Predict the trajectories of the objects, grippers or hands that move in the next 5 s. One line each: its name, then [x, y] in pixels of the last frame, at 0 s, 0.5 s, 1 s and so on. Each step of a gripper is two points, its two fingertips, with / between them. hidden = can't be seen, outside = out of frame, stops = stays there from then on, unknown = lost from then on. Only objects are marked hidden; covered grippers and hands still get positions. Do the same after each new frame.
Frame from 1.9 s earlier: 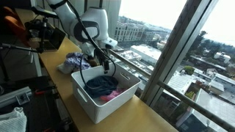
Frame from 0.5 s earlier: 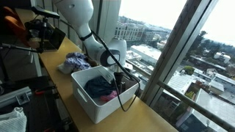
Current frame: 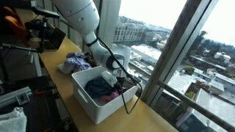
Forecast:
dark blue garment: [101, 87] [101, 87] [100, 87] [100, 86] [102, 81] [106, 70] [101, 51] [95, 32] [89, 38] [86, 49] [81, 56]
pink cloth: [113, 96] [112, 95] [112, 95] [112, 92] [114, 80] [112, 54] [106, 31] [99, 11] [93, 17] [88, 35] [86, 52]
gripper: [120, 100]/[113, 93] [115, 101]/[111, 96] [113, 98]/[111, 97] [113, 94]/[111, 92] [116, 79]/[115, 77] [116, 54]/[114, 52] [109, 22]/[107, 21] [104, 7]/[102, 7] [96, 17]/[95, 16] [91, 35]/[90, 35] [88, 43]/[86, 42]

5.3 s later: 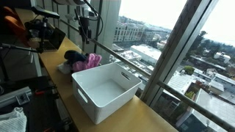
dark blue garment: [78, 60] [74, 69] [72, 74] stops
white cloth with red print: [68, 67] [68, 67] [68, 67] [68, 67] [68, 67] [68, 67] [68, 68] [69, 68] [70, 68] [72, 68] [74, 66]
gripper: [88, 44]/[84, 42] [92, 42]/[87, 39] [93, 41]/[88, 38] [93, 41]/[88, 38] [93, 41]/[88, 38] [82, 48]/[77, 45] [75, 59]/[69, 57] [81, 64]/[75, 62] [81, 72]/[75, 69] [81, 72]/[78, 71] [80, 67]/[79, 66]

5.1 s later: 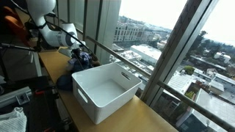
dark blue garment: [73, 74] [76, 70] [79, 65] [85, 53] [82, 64] [78, 78] [76, 78] [73, 78] [71, 74] [73, 72] [73, 72]
purple checked cloth: [81, 60] [84, 52] [87, 41] [93, 20] [97, 30] [101, 46] [106, 62] [103, 77] [98, 79] [96, 78] [95, 78]
white cloth with red print: [74, 65] [75, 55] [77, 44] [79, 26] [85, 37] [91, 54] [94, 69] [92, 82] [86, 85] [85, 86] [84, 87]
white plastic basket: [106, 92] [106, 92] [106, 92] [106, 92] [106, 92] [106, 92] [106, 92] [105, 91] [101, 87] [100, 85] [100, 85]
brown cloth item: [93, 62] [94, 63] [93, 65] hidden hidden [91, 67] hidden [90, 67] hidden hidden hidden
gripper: [80, 65]/[79, 65] [81, 56]/[80, 55] [84, 44]/[82, 43] [88, 24]/[86, 24] [93, 23]/[91, 24] [96, 48]/[94, 47] [100, 63]/[99, 62] [99, 80]/[98, 79] [95, 77]/[91, 76] [91, 60]/[86, 60] [83, 49]/[77, 49]

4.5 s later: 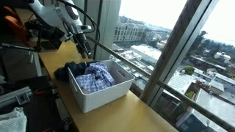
dark blue garment: [73, 72] [73, 72] [73, 72] [73, 72] [73, 72] [73, 72] [74, 70] [77, 66] [83, 58] [90, 55] [90, 64]
gripper: [91, 58]/[85, 59] [83, 50]/[76, 49] [87, 62]/[79, 61] [92, 69]/[83, 67] [90, 69]/[85, 68] [87, 68]/[87, 68] [87, 61]/[87, 60] [86, 50]/[86, 50] [95, 39]/[95, 39] [105, 37]/[105, 37] [102, 53]/[101, 53]

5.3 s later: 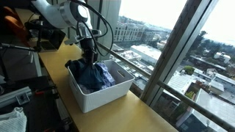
dark blue garment: [86, 74] [86, 74] [86, 73] [86, 73] [86, 73] [86, 73] [86, 73] [86, 74] [86, 73] [85, 72] [85, 69]
gripper: [94, 69]/[93, 69] [93, 67]/[87, 67] [88, 49]/[80, 50] [82, 51]/[73, 51] [86, 57]/[75, 58] [90, 61]/[78, 62] [89, 64]/[78, 65] [88, 67]/[77, 67] [84, 69]/[80, 69] [83, 63]/[82, 63] [85, 49]/[83, 49]

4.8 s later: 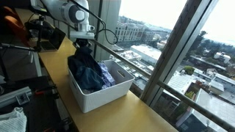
dark blue garment: [85, 70] [85, 68] [86, 75] [90, 80] stops
purple checked cloth: [97, 78] [97, 78] [97, 78] [100, 78] [102, 78] stops
gripper: [84, 55]/[83, 55] [88, 47]/[86, 47] [94, 65]/[93, 65] [98, 83]/[97, 83] [104, 86]/[100, 86] [105, 67]/[96, 68] [96, 48]/[87, 50] [89, 52]/[80, 52] [90, 61]/[79, 60] [89, 70]/[78, 69] [87, 74]/[79, 74]

